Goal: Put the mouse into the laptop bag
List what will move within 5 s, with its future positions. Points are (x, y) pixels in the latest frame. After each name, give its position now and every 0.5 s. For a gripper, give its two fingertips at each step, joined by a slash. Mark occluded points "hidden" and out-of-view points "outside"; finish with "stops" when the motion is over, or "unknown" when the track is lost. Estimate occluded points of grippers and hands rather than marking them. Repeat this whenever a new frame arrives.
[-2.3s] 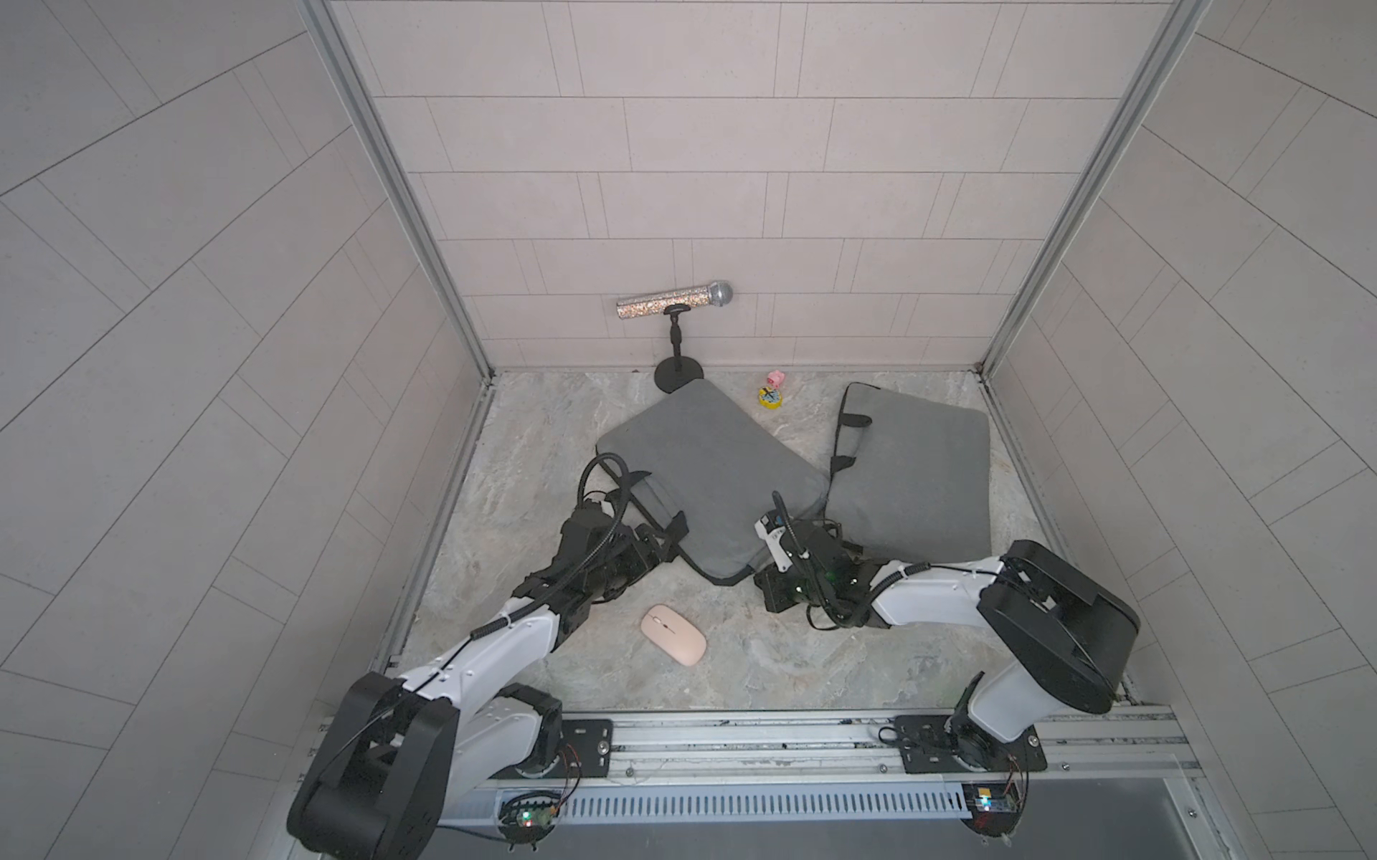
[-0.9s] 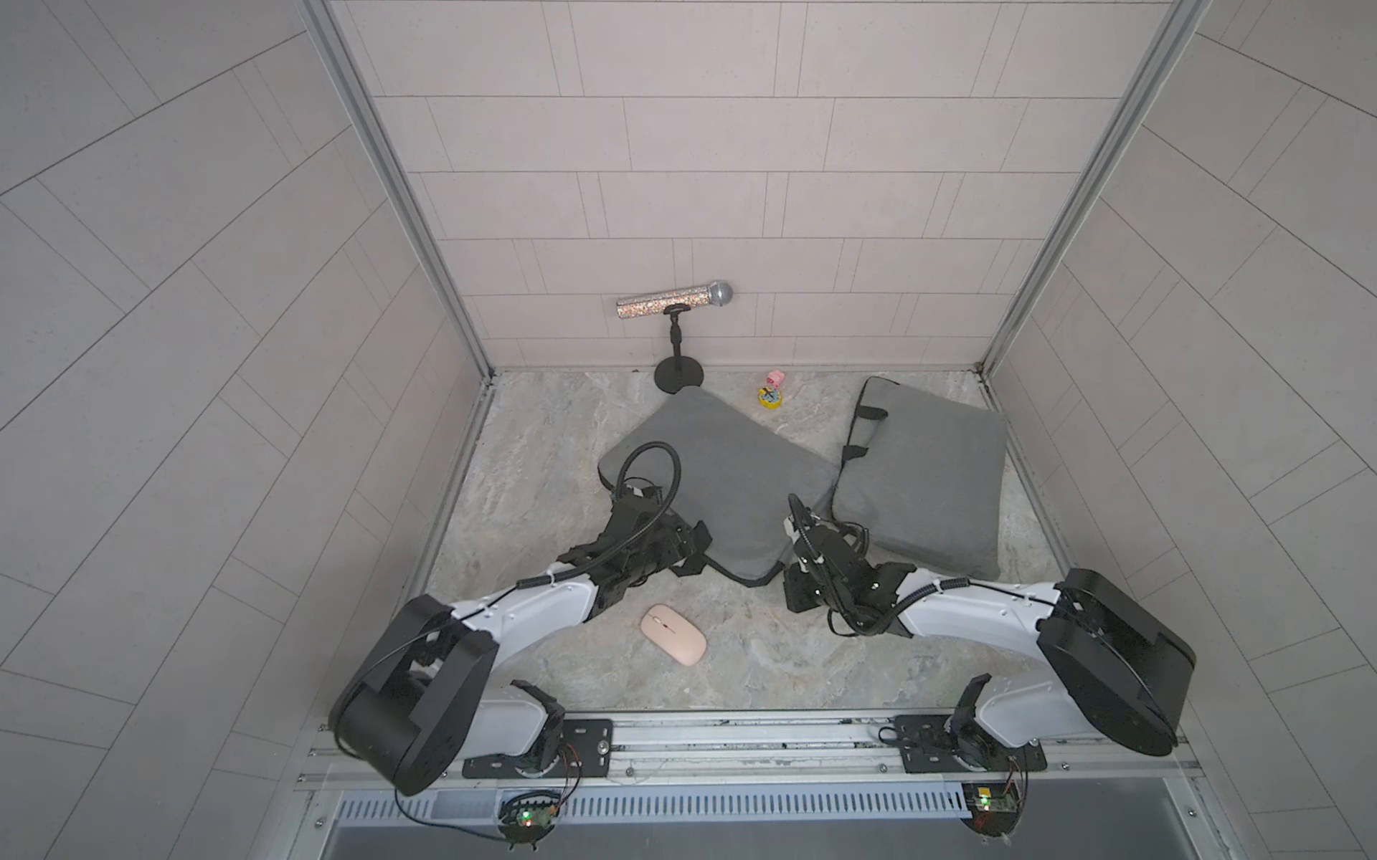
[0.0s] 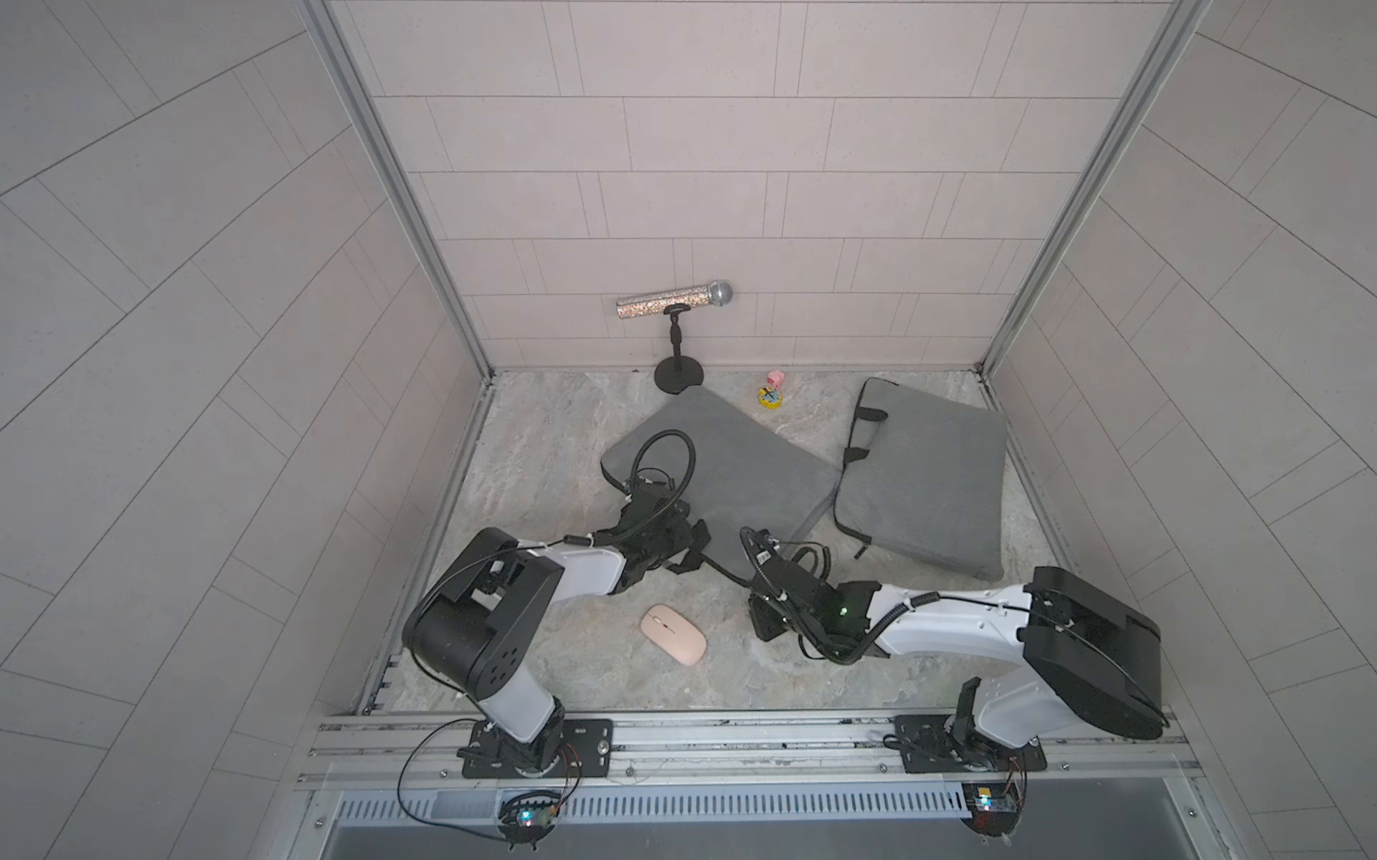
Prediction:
grey laptop bag with protruding handles: (721, 482) (710, 486) (721, 475) (721, 473) (716, 481) (704, 495) (693, 501) (683, 506) (677, 504) (664, 494) (663, 500)
left gripper: (693, 527)/(701, 540) (665, 546)/(673, 559) (641, 535)/(650, 548) (632, 520)/(640, 533) (631, 517)/(639, 530) (619, 532)/(627, 545) (611, 540)/(619, 553) (604, 546)/(613, 559) (602, 548)/(611, 561) (603, 557)/(612, 570) (608, 561)/(617, 574)
right gripper: (751, 591)/(755, 585) (757, 587)/(762, 580) (807, 550)/(809, 544) (809, 541)/(811, 534) (787, 549)/(790, 542) (764, 561)/(766, 555) (768, 567)/(771, 561) (768, 572)/(770, 565) (755, 564)/(757, 557) (770, 534)/(770, 525) (761, 547)/(761, 538)

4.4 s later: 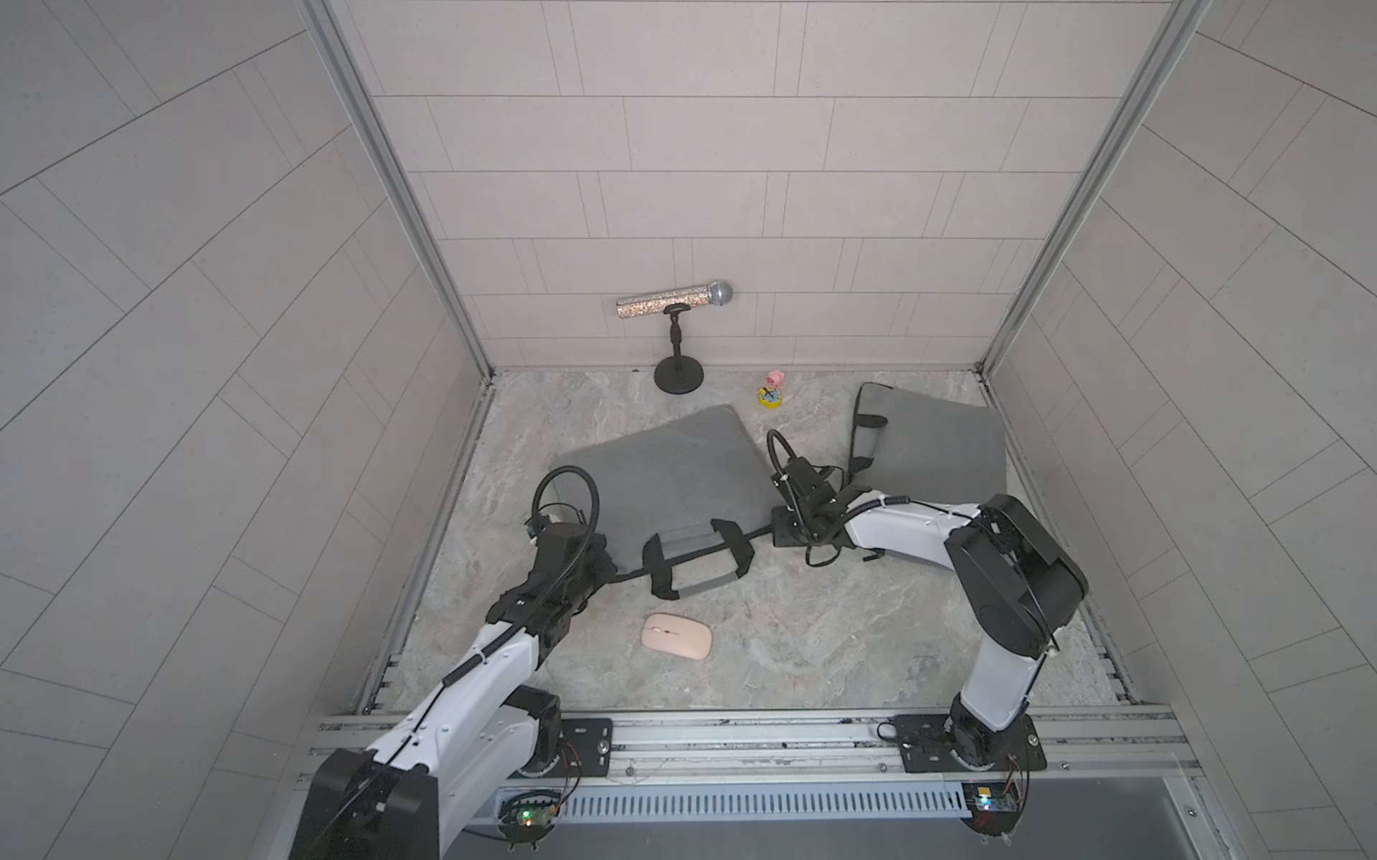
grey laptop bag with protruding handles: (665, 492) (663, 499) (665, 507) (665, 494) (658, 486) (671, 479) (700, 470) (719, 469) (730, 470) (724, 469) (715, 472)
left gripper: (602, 557)/(611, 570) (607, 560)/(616, 573) (607, 563)/(615, 576) (611, 561)/(620, 574) (637, 527)/(646, 540) (684, 496)/(693, 509) (693, 493)/(702, 506) (648, 506)/(657, 521) (630, 520)/(639, 533) (639, 504)/(647, 516) (642, 512)/(649, 525)
right gripper: (772, 531)/(772, 522) (763, 544)/(763, 535) (751, 561)/(751, 553) (772, 527)/(772, 518) (762, 499)/(762, 490) (758, 507)/(758, 499) (734, 531)/(736, 522) (769, 528)/(769, 520) (784, 525)/(784, 516) (749, 531)/(750, 522) (717, 540)/(719, 531)

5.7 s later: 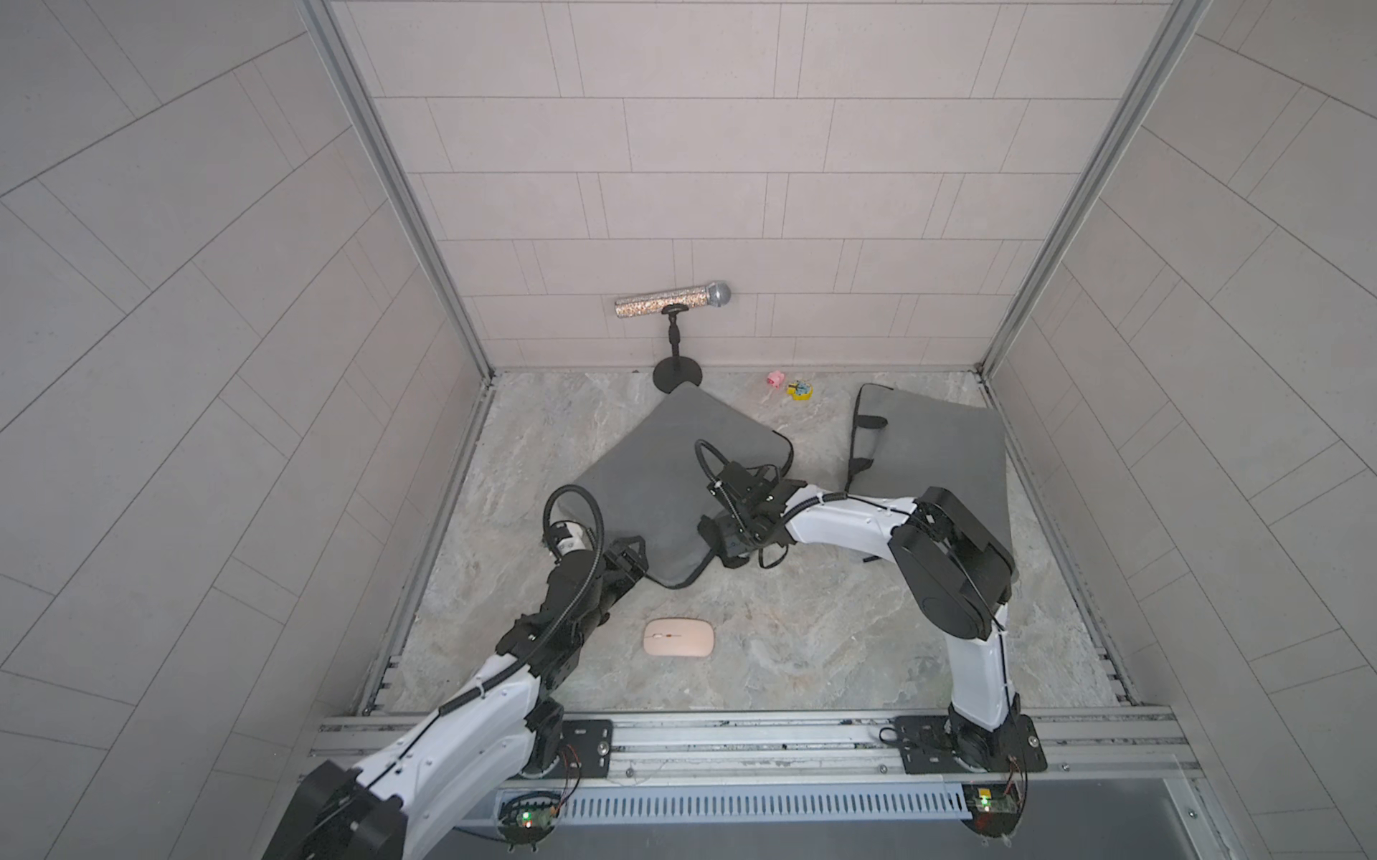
grey laptop bag with protruding handles: (682, 484) (707, 479) (719, 483) (711, 488) (684, 491) (665, 496) (692, 509) (690, 501) (689, 479) (691, 471) (697, 457)
left gripper: (637, 550)/(646, 563) (648, 545)/(657, 558) (656, 543)/(665, 556) (649, 550)/(658, 563) (636, 560)/(644, 573) (624, 569)/(633, 582) (628, 568)/(637, 580) (638, 559)/(647, 572) (689, 517)/(698, 532) (713, 505)/(722, 518) (722, 493)/(731, 506)
right gripper: (719, 540)/(721, 531) (752, 523)/(754, 515) (759, 530)/(761, 522) (750, 536)/(752, 527) (727, 533)/(729, 525) (710, 539)/(712, 530) (721, 589)/(723, 580) (727, 566)/(729, 557) (747, 525)/(750, 517) (752, 528)/(755, 520) (757, 545)/(761, 538)

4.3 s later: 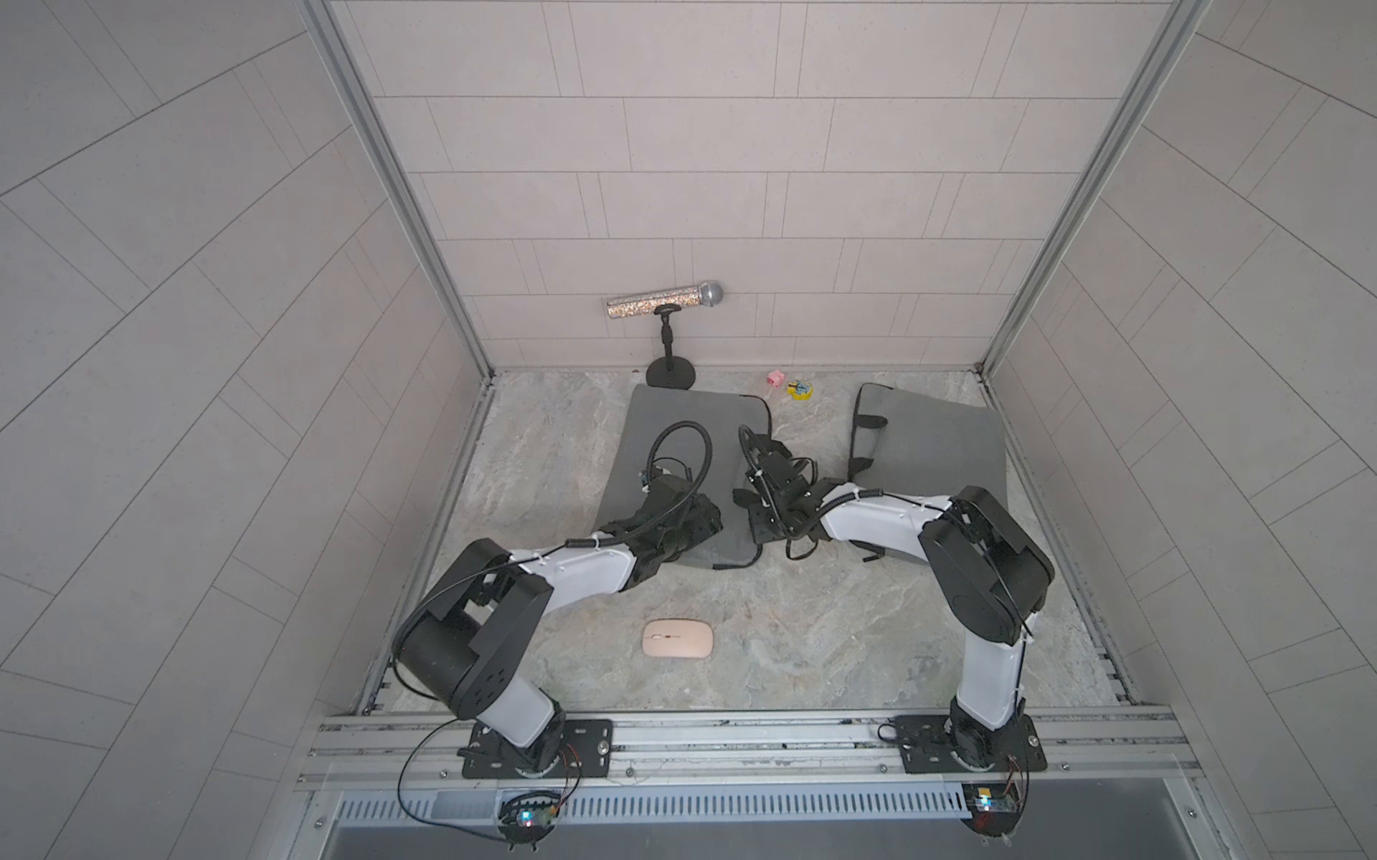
left gripper: (710, 510)/(719, 522) (719, 497)/(728, 510) (718, 496)/(726, 509) (686, 507)/(695, 520) (643, 507)/(651, 520) (626, 512)/(635, 525) (616, 525)/(625, 537) (610, 534)/(619, 547) (604, 537)/(613, 549) (600, 542)/(609, 555) (591, 533)/(600, 545)
right gripper: (751, 522)/(753, 514) (756, 539)/(759, 532) (751, 550)/(756, 544) (753, 557)/(758, 550) (755, 557)/(759, 550) (747, 559)/(751, 553) (722, 568)/(726, 562) (722, 581)/(727, 575) (708, 597)/(714, 590) (695, 617)/(708, 606) (661, 643)/(679, 620)

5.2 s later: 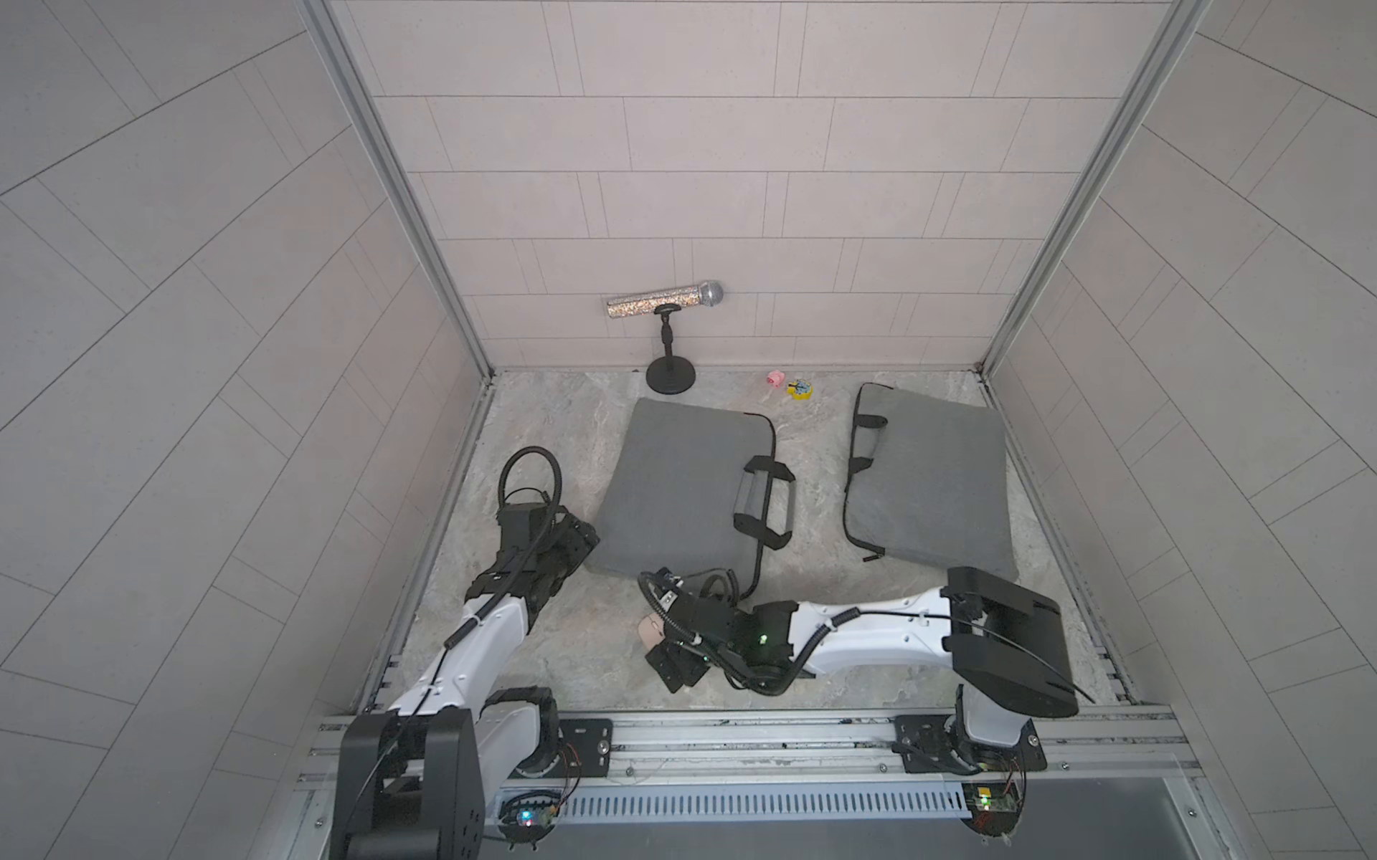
pink computer mouse: (671, 636) hidden hidden hidden (858, 568) (862, 575) (856, 574) (832, 569) (799, 550) (770, 525) (759, 515)
grey laptop bag with protruding handles: (686, 497) (686, 497) (686, 497) (686, 497) (686, 497) (686, 497) (686, 497) (676, 507) (664, 517) stops
left gripper: (587, 529)/(596, 542) (589, 526)/(598, 540) (612, 523)/(620, 539) (649, 521)/(657, 537) (685, 519)/(694, 536) (756, 501)/(758, 522) (769, 498)/(770, 509) (750, 505)/(752, 514) (734, 518)/(736, 527) (729, 530)/(731, 538) (726, 530)/(729, 539)
right gripper: (648, 654)/(667, 626) (635, 664)/(650, 638) (677, 649)/(693, 627) (753, 617)/(775, 601) (830, 585)/(857, 575) (847, 584)/(877, 575) (841, 585)/(871, 573) (819, 582)/(846, 567) (790, 565)/(811, 545) (767, 537)/(780, 510) (757, 521)/(768, 494)

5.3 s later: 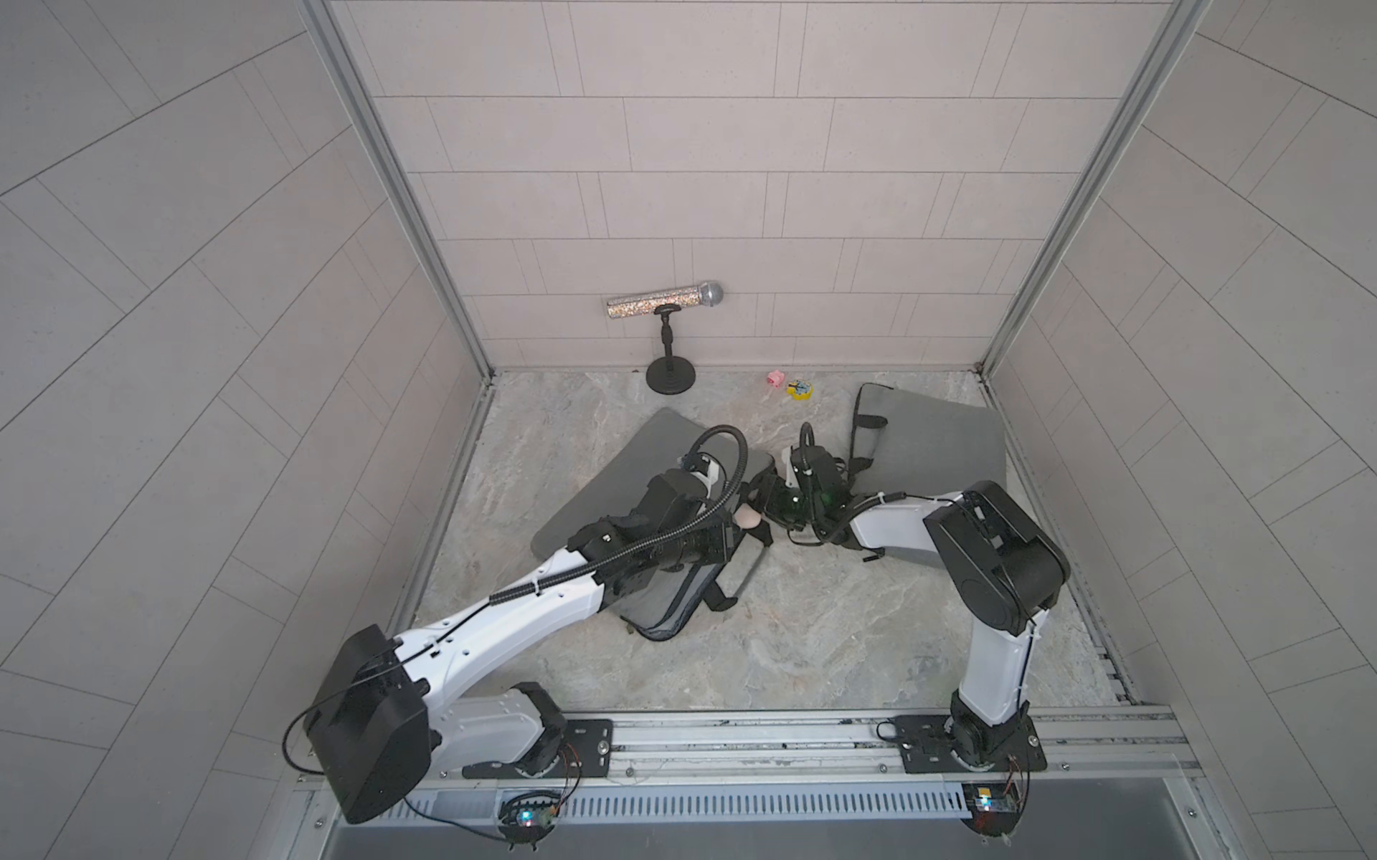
left gripper: (725, 529)/(727, 537) (729, 531)/(731, 540) (733, 530)/(736, 538) (713, 526)/(719, 543) (612, 526)/(621, 543) (598, 546)/(605, 559) (589, 556)/(595, 569) stops
right gripper: (751, 518)/(762, 492) (740, 527)/(749, 499) (755, 528)/(762, 499) (761, 532)/(767, 504) (745, 534)/(749, 510) (716, 514)/(720, 491) (720, 538)/(724, 516) (678, 629)/(688, 612) (636, 656)/(646, 641) (616, 656)/(625, 646) (604, 650)/(612, 642)

